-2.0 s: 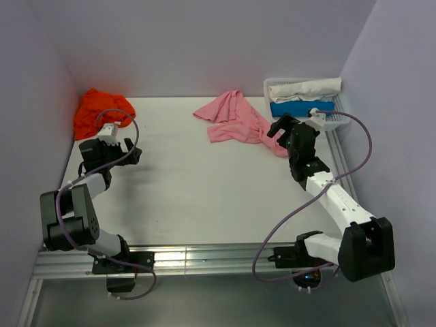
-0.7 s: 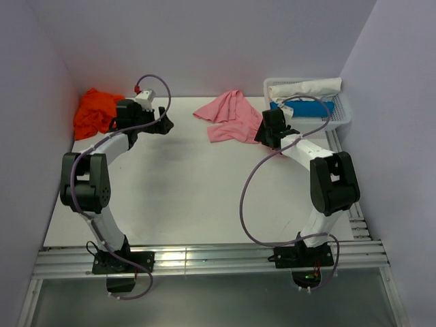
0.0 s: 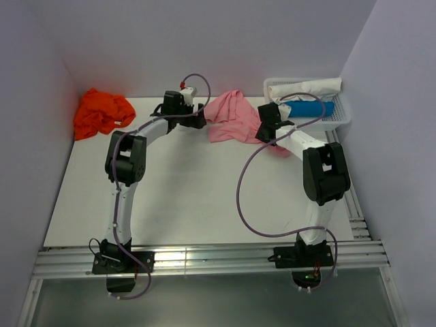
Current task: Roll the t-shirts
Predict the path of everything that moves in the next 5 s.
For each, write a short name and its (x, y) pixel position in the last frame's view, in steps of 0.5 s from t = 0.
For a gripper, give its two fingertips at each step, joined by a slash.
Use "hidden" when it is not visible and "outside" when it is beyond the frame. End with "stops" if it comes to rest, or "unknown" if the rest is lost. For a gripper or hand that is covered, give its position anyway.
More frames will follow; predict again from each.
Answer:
robot's left gripper: (190, 119)/(206, 123) (204, 118)/(219, 122) (212, 117)/(216, 119) (214, 116)/(214, 116) (211, 114)/(219, 117) (219, 118)/(219, 118) (217, 117)/(217, 117) (212, 114)/(222, 119) (214, 113)/(222, 118) (213, 117)/(219, 121) (214, 117)/(214, 117)

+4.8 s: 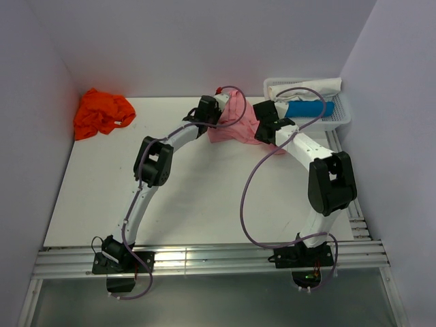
pink t-shirt: (240, 123) (225, 123) (217, 130) (218, 148) (216, 162) (215, 162) (215, 162) (215, 162) (215, 162) (215, 162) (221, 160)
robot's left gripper: (215, 119)/(215, 119) (193, 90)/(193, 90) (124, 82)/(124, 82) (121, 100)/(121, 100) (149, 136)/(149, 136) (140, 126)/(154, 129) (139, 160)/(153, 165) (157, 180)/(166, 185) (159, 182)/(167, 186) (163, 185)/(163, 185) (145, 149)/(145, 149)
robot's right gripper: (265, 138)/(265, 138) (272, 128)/(272, 128) (297, 119)/(297, 119) (312, 127)/(312, 127) (283, 143)/(283, 143) (284, 142)/(284, 142) (282, 148)/(282, 148) (282, 147)/(282, 147) (282, 149)/(282, 149) (282, 149)/(282, 149) (286, 146)/(286, 146)

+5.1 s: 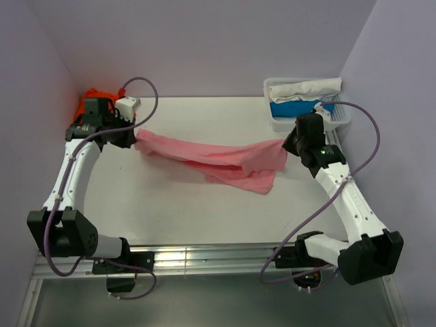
pink t-shirt: (222, 159) (225, 147) (203, 149) (200, 133) (208, 92) (207, 146) (209, 156) (209, 156) (210, 157) stops
robot's left gripper: (136, 141)/(136, 141) (109, 122)/(109, 122) (104, 86)/(104, 86) (120, 71)/(120, 71) (94, 75)/(94, 75) (128, 188)/(128, 188) (129, 190)/(129, 190) (130, 193)/(130, 193) (130, 192)/(130, 192) (130, 198)/(130, 198) (128, 200)/(128, 200)
robot's right gripper: (288, 142)/(288, 142) (311, 120)/(311, 120) (312, 112)/(312, 112) (275, 85)/(275, 85) (294, 85)/(294, 85) (278, 163)/(278, 163) (272, 167)/(283, 174) (274, 191)/(281, 196) (262, 198)/(269, 204) (265, 201)/(265, 201) (272, 208)/(272, 208)

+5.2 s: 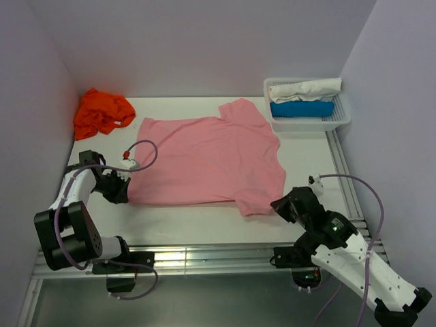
pink t-shirt: (212, 160) (211, 154) (211, 149) (211, 148) stops
robot's left gripper: (128, 201)/(128, 201) (127, 183)/(127, 183) (132, 167)/(132, 167) (136, 161)/(136, 161) (135, 156)/(135, 156) (129, 155)/(138, 157) (119, 144)/(130, 147) (121, 153)/(132, 156) stops
robot's right gripper: (273, 204)/(273, 204) (270, 184)/(270, 184) (269, 163)/(269, 163) (269, 159)/(269, 159) (269, 157)/(269, 157) (262, 149)/(269, 154) (253, 155)/(260, 159) (243, 164)/(249, 168) (240, 166)/(247, 170) (242, 168)/(244, 170) (240, 153)/(240, 153)

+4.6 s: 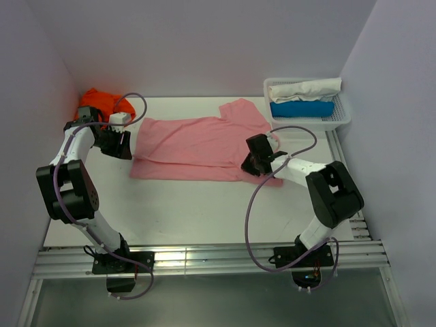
robot's left gripper: (122, 155)/(132, 158) (122, 155)/(132, 158) (123, 156)/(132, 159) (128, 160)/(136, 163) (147, 163)/(153, 165) (154, 160)/(159, 163) (156, 151)/(161, 153) (140, 140)/(149, 143) (128, 173)/(138, 176) stops
robot's right gripper: (243, 168)/(244, 168) (241, 149)/(241, 149) (237, 141)/(240, 142) (236, 134)/(243, 137) (231, 147)/(237, 150) (233, 152)/(238, 155) (237, 157)/(242, 159) (259, 169)/(267, 176) (276, 186)/(286, 198) (277, 181)/(285, 192) (277, 181)/(283, 189)

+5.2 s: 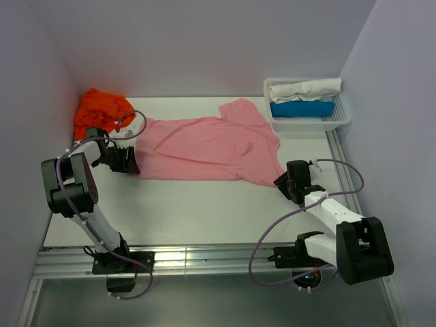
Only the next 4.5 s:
pink t-shirt: (211, 146) (211, 147) (204, 150) (204, 150) (204, 150) (204, 151) (206, 160) (207, 169) (207, 176) (207, 180)
robot's left gripper: (132, 172)/(140, 172) (135, 174)/(135, 174) (127, 177)/(127, 177) (128, 180)/(128, 180) (128, 180)/(128, 180) (128, 181)/(128, 181) (126, 187)/(126, 187) (123, 198)/(123, 198) (120, 206)/(124, 208) (106, 155)/(115, 159)
robot's right gripper: (277, 181)/(283, 188) (283, 180)/(284, 180) (284, 180)/(290, 185) (273, 183)/(281, 191) (269, 182)/(277, 190) (273, 186)/(273, 186) (285, 186)/(285, 186) (291, 195)/(291, 195) (289, 198)/(294, 201) (282, 171)/(291, 178)

